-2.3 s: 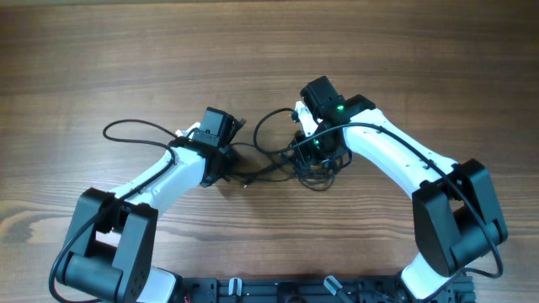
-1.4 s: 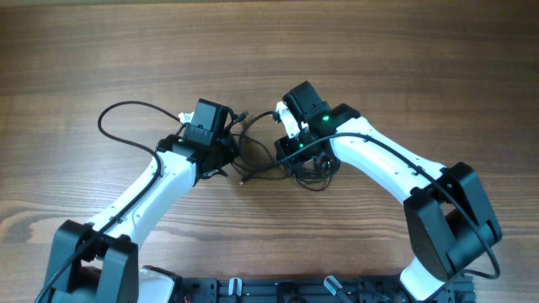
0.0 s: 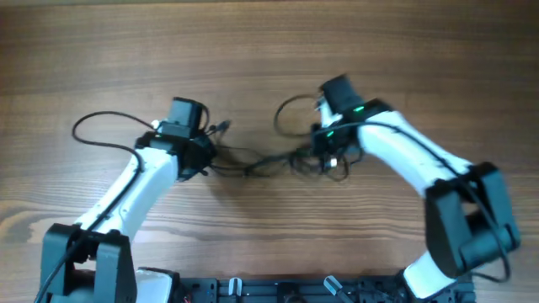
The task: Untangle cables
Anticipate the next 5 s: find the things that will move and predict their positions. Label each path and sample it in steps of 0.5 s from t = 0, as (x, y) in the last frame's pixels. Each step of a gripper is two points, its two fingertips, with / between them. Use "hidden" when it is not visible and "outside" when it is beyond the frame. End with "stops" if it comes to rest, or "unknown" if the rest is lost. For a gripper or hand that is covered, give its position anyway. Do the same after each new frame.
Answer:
tangled black cables: (274, 160) (271, 146) (280, 153) (285, 159) (296, 161) (300, 161) (298, 161) (288, 167) (273, 179) (270, 182) (269, 182)
robot's left gripper: (203, 158)/(203, 158) (188, 158)/(188, 158) (194, 159)/(194, 159) (186, 158)/(200, 146) (242, 139)/(266, 133) (249, 151)/(274, 149) (215, 147)/(243, 141) (213, 153)/(243, 146) (229, 139)/(258, 132) (229, 142)/(258, 136) (225, 152)/(254, 145)
robot's right gripper: (318, 147)/(319, 147) (404, 109)/(404, 109) (448, 129)/(448, 130) (391, 128)/(404, 135) (370, 133)/(386, 139) (338, 144)/(353, 145) (325, 155)/(333, 155) (315, 155)/(322, 157) (286, 175)/(296, 176) (288, 175)/(299, 176) (299, 165)/(313, 160)

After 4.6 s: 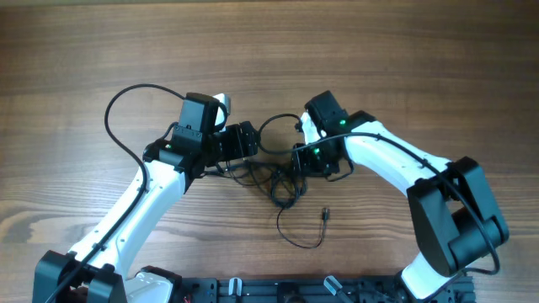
tangled black cables: (269, 182) (269, 182) (269, 182) (269, 181) (267, 180) (266, 178) (267, 174) (267, 172) (262, 163) (257, 157) (253, 157)
robot's left gripper: (229, 143)/(258, 136) (225, 152)/(254, 145) (225, 152)/(253, 145) (224, 152)/(252, 145) (208, 153)/(235, 143) (193, 162)/(220, 146) (193, 163)/(219, 147) (193, 163)/(220, 147) (212, 169)/(241, 157) (236, 172)/(260, 159) (247, 171)/(266, 160)
robot's right gripper: (289, 173)/(301, 173) (300, 165)/(313, 160) (305, 177)/(318, 171) (301, 185)/(315, 177) (297, 176)/(312, 169) (295, 180)/(309, 170) (306, 166)/(311, 163) (308, 167)/(309, 167) (306, 155)/(306, 155) (298, 154)/(298, 154) (295, 156)/(295, 156)

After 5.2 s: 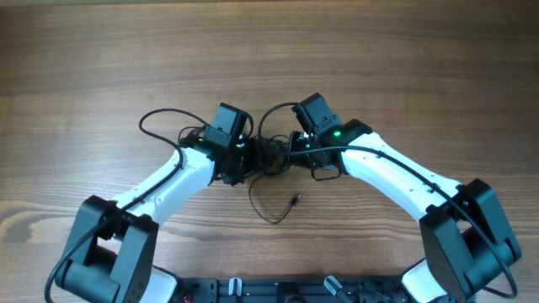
tangled black cables: (251, 157) (244, 157) (227, 156) (237, 156) (246, 156) (251, 156) (262, 158) (265, 160) (259, 159) stops
robot's left gripper: (251, 171)/(272, 161) (235, 176)/(260, 166) (213, 177)/(238, 165) (244, 165)/(244, 165) (255, 165)/(255, 165) (261, 163)/(261, 163) (250, 170)/(256, 166) (247, 171)/(257, 165) (259, 172)/(272, 167) stops
robot's right gripper: (295, 156)/(295, 156) (299, 160)/(300, 160) (336, 155)/(337, 155) (291, 167)/(305, 171) (290, 162)/(306, 167) (291, 158)/(301, 162) (310, 164)/(310, 165) (313, 166)/(313, 166) (303, 166)/(304, 166) stops

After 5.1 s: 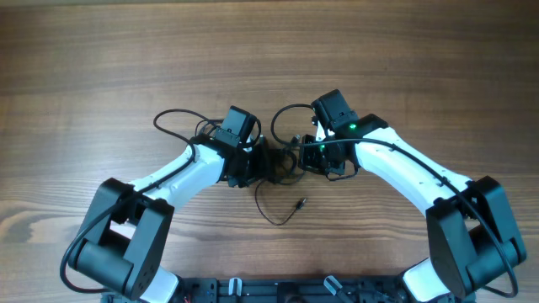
tangled black cables: (256, 159) (256, 159) (267, 158) (283, 154) (276, 152) (273, 151) (269, 150) (265, 147) (261, 145) stops
robot's left gripper: (260, 176)/(274, 170) (266, 182)/(280, 177) (236, 180)/(251, 174) (229, 178)/(244, 171) (260, 177)/(275, 171) (270, 170)/(289, 167) (243, 145)/(268, 148) (261, 161)/(285, 168) (259, 168)/(281, 176) (266, 167)/(287, 174) (268, 165)/(288, 172)
robot's right gripper: (302, 166)/(302, 166) (301, 166)/(301, 166) (327, 173)/(327, 173) (355, 163)/(355, 163) (324, 163)/(324, 163) (319, 164)/(319, 164) (318, 164)/(318, 164) (301, 155)/(301, 155) stops

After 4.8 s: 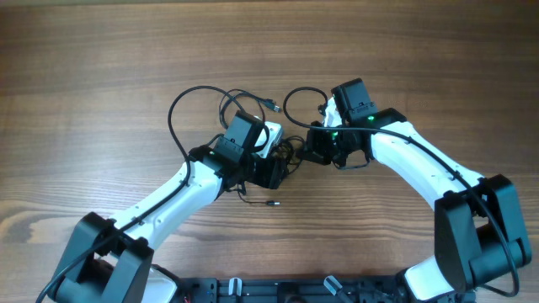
tangled black cables: (261, 145) (262, 146) (265, 148) (274, 157) (274, 157) (271, 157) (269, 157) (268, 157) (267, 156) (274, 156) (278, 157)
robot's left gripper: (268, 166)/(287, 173) (275, 168)/(283, 170) (273, 165)/(273, 165) (255, 163)/(255, 163) (250, 162)/(250, 163) (239, 162)/(239, 162) stops
robot's right gripper: (298, 154)/(298, 155) (298, 154)/(298, 154) (317, 168)/(317, 168) (343, 161)/(348, 163) (350, 152)/(365, 161) (378, 141)/(392, 151) (301, 156)/(317, 165) (284, 147)/(301, 157) (290, 149)/(290, 149) (332, 146)/(332, 146) (362, 132)/(371, 141)

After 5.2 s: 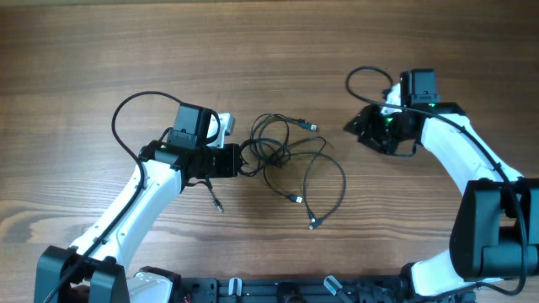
tangled black cables: (279, 158) (279, 154) (272, 145) (237, 116) (223, 127) (214, 137) (225, 141) (227, 141) (227, 141) (228, 141) (233, 138)
robot's left gripper: (240, 162)/(240, 162) (253, 149)/(253, 149) (253, 141)/(253, 141) (172, 53)/(172, 53) (228, 126)/(228, 126) (254, 159)/(266, 159) (233, 152)/(246, 149) (234, 155)/(247, 153) (249, 152)/(262, 151) (257, 156)/(257, 156) (263, 147)/(263, 147)
robot's right gripper: (343, 129)/(356, 138) (292, 141)/(306, 143) (290, 137)/(291, 137) (300, 140)/(308, 142) (309, 145)/(317, 147) (305, 148)/(316, 150) (292, 152)/(304, 154) (287, 155)/(301, 157) (282, 160)/(296, 161) stops

